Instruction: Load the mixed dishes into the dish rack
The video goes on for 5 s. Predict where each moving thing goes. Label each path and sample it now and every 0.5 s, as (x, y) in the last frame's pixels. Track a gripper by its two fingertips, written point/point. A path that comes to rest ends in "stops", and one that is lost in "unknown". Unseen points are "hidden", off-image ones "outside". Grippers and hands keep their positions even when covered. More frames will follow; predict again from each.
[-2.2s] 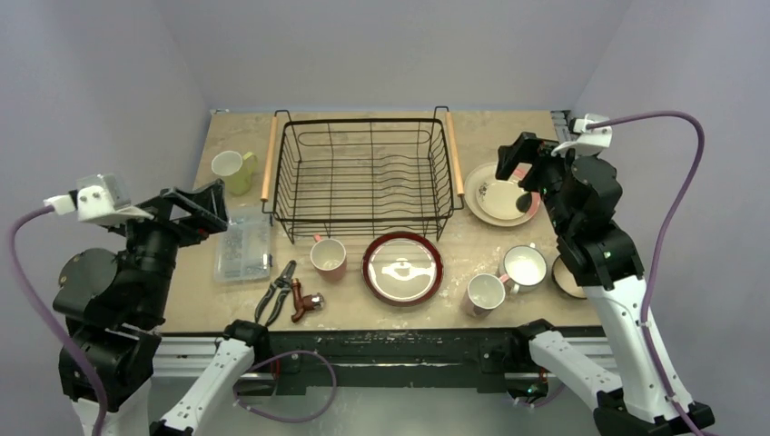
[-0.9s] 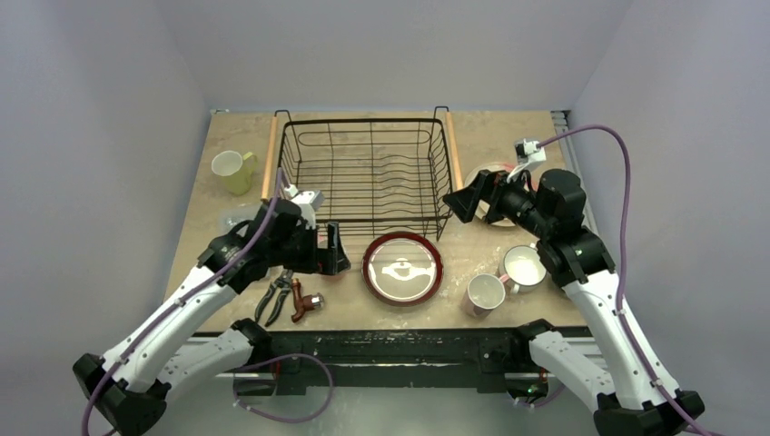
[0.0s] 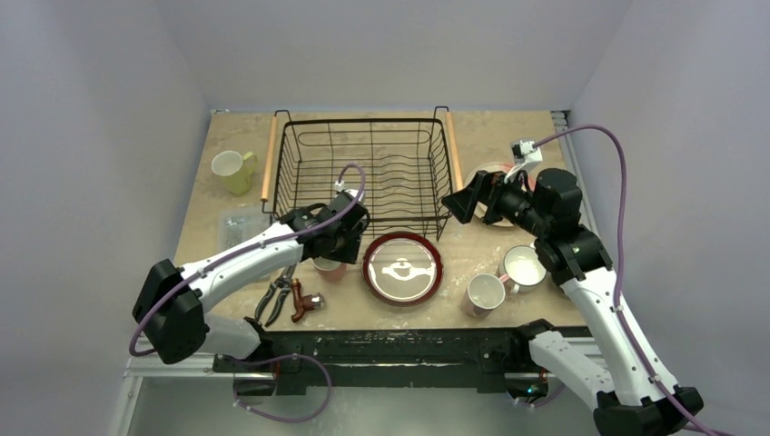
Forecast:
pink mug: (328, 259) (328, 258) (328, 258) (336, 255) (360, 248) (362, 234) (362, 234) (362, 234) (370, 227) stops
robot's left gripper: (335, 253)/(352, 257) (338, 261)/(344, 263) (337, 267)/(339, 268) (342, 260)/(343, 260) (359, 256)/(360, 257) (362, 246)/(363, 247) (358, 243)/(358, 244) (355, 248)/(355, 249) (361, 239)/(360, 240) stops
robot's right gripper: (443, 198)/(472, 193) (443, 201)/(472, 196) (442, 204)/(470, 200) (437, 208)/(463, 204) (401, 233)/(418, 224) (375, 244)/(383, 233) (378, 236)/(387, 225) (375, 237)/(382, 225) (370, 239)/(370, 226) stops

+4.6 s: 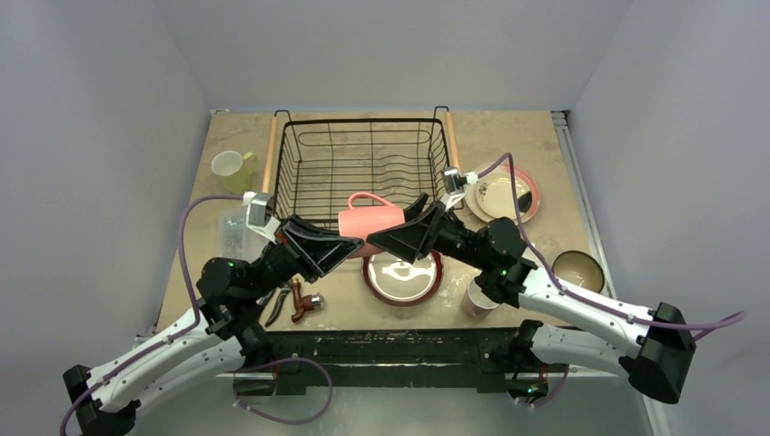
pink mug: (372, 226) (369, 230) (352, 208) (327, 175) (320, 161) (320, 161) (315, 161) (313, 160) stops
robot's left gripper: (362, 237)/(362, 239) (356, 233)/(357, 237) (314, 228)/(328, 241) (247, 236)/(269, 246) (230, 248)/(255, 258) (221, 249)/(247, 260) (218, 248)/(244, 260) (218, 248)/(243, 259) (219, 246)/(245, 257) (226, 242)/(252, 255) (230, 242)/(256, 255)
robot's right gripper: (368, 236)/(367, 225) (366, 236)/(366, 228) (356, 223)/(367, 220) (316, 183)/(341, 169) (322, 173)/(335, 151) (319, 182)/(326, 158) (313, 175)/(321, 151) (308, 174)/(315, 149) (302, 169)/(314, 138) (296, 152)/(319, 125) (294, 166)/(324, 148)

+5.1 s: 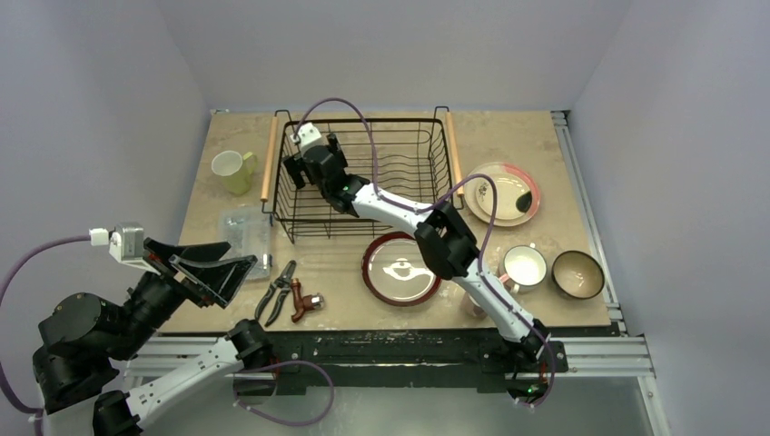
robot's left gripper: (230, 242)/(256, 255) (230, 243)/(256, 256) (230, 243)/(255, 256) (230, 243)/(256, 256) (232, 242)/(258, 255) (234, 241)/(261, 254) (235, 241)/(261, 254) (237, 241)/(263, 254) (239, 241)/(265, 255) (239, 241)/(265, 255) (248, 239)/(276, 251)

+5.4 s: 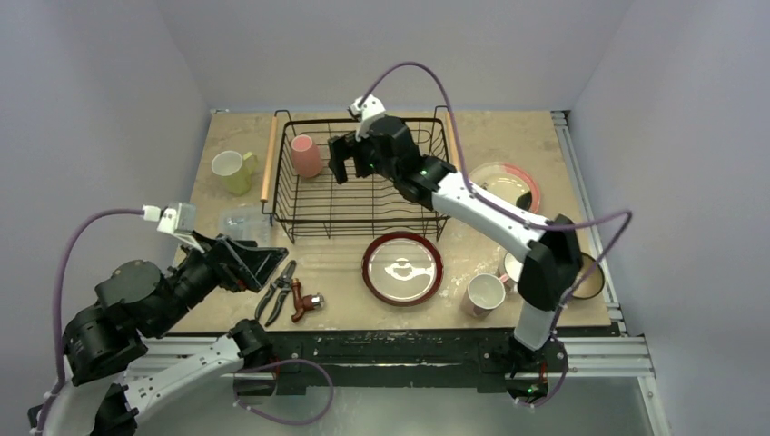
dark red-rimmed plate: (402, 269) (402, 269) (402, 269) (402, 269) (402, 269) (403, 271) (406, 277) (408, 283) (412, 287) (410, 287) (403, 289)
robot's left gripper: (258, 242)/(288, 248) (333, 270)/(360, 272) (357, 289)/(374, 286) (363, 286)/(374, 283) (364, 282)/(374, 280) (370, 281)/(374, 280) (368, 284)/(369, 283) (362, 289)/(371, 288) (357, 292)/(377, 288) (371, 286)/(373, 286) (364, 283)/(365, 283)
robot's right gripper: (330, 165)/(363, 148) (401, 229)/(433, 216) (418, 242)/(448, 230) (420, 246)/(450, 234) (421, 245)/(452, 235) (424, 247)/(455, 237) (420, 246)/(451, 236) (417, 246)/(448, 236) (417, 245)/(448, 235) (417, 248)/(448, 238) (416, 254)/(447, 244)

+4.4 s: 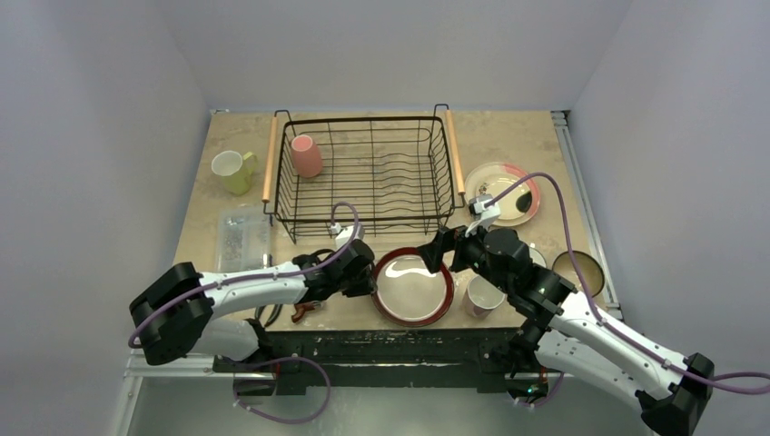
dark red-rimmed plate: (411, 287) (403, 289) (399, 291) (396, 293) (395, 294) (397, 294) (399, 294) (396, 295) (391, 295) (388, 294) (391, 288)
robot's left gripper: (371, 286)/(374, 286) (366, 282)/(367, 282) (358, 286)/(359, 285) (358, 285)/(359, 285) (355, 288)/(365, 287) (359, 290)/(375, 288) (360, 298)/(375, 293) (364, 296)/(371, 294) (365, 287)/(370, 287) (357, 289)/(362, 289) (363, 276)/(368, 277)
robot's right gripper: (417, 248)/(448, 238) (418, 252)/(450, 242) (400, 282)/(423, 273) (406, 280)/(426, 277) (403, 278)/(418, 276) (393, 276)/(406, 274) (393, 278)/(407, 275) (394, 281)/(407, 277) (397, 280)/(415, 275) (401, 266)/(426, 256) (412, 247)/(444, 233)

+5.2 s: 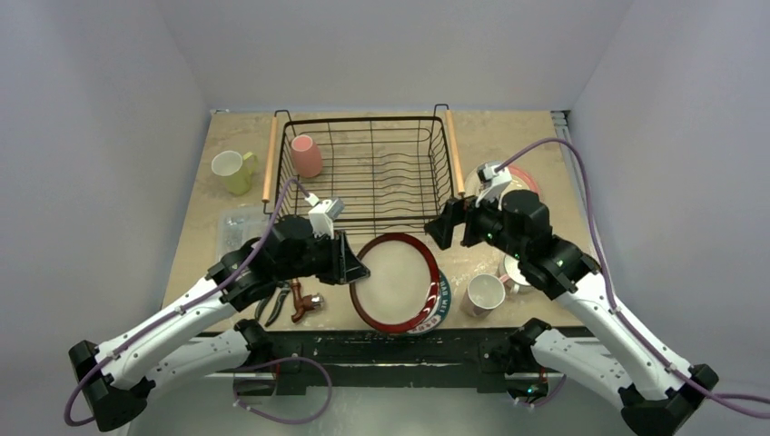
dark red-rimmed plate: (395, 283) (392, 295) (393, 279) (393, 262) (394, 246) (394, 230) (395, 213) (395, 197) (396, 180) (396, 164) (397, 148)
robot's left gripper: (364, 271)/(369, 271) (363, 279)/(367, 281) (363, 276)/(366, 279) (357, 275)/(360, 279) (360, 277)/(362, 282) (341, 246)/(363, 268) (268, 235)/(301, 246) (264, 258)/(294, 268) (262, 254)/(293, 263) (260, 222)/(298, 235) (270, 215)/(308, 229)
robot's right gripper: (424, 226)/(456, 215) (411, 255)/(424, 238) (400, 283)/(403, 268) (394, 293)/(394, 284) (393, 292)/(392, 289) (398, 282)/(399, 277) (418, 212)/(424, 208) (432, 160)/(437, 153) (398, 124)/(401, 117) (397, 139)/(398, 132) (402, 137)/(403, 130)

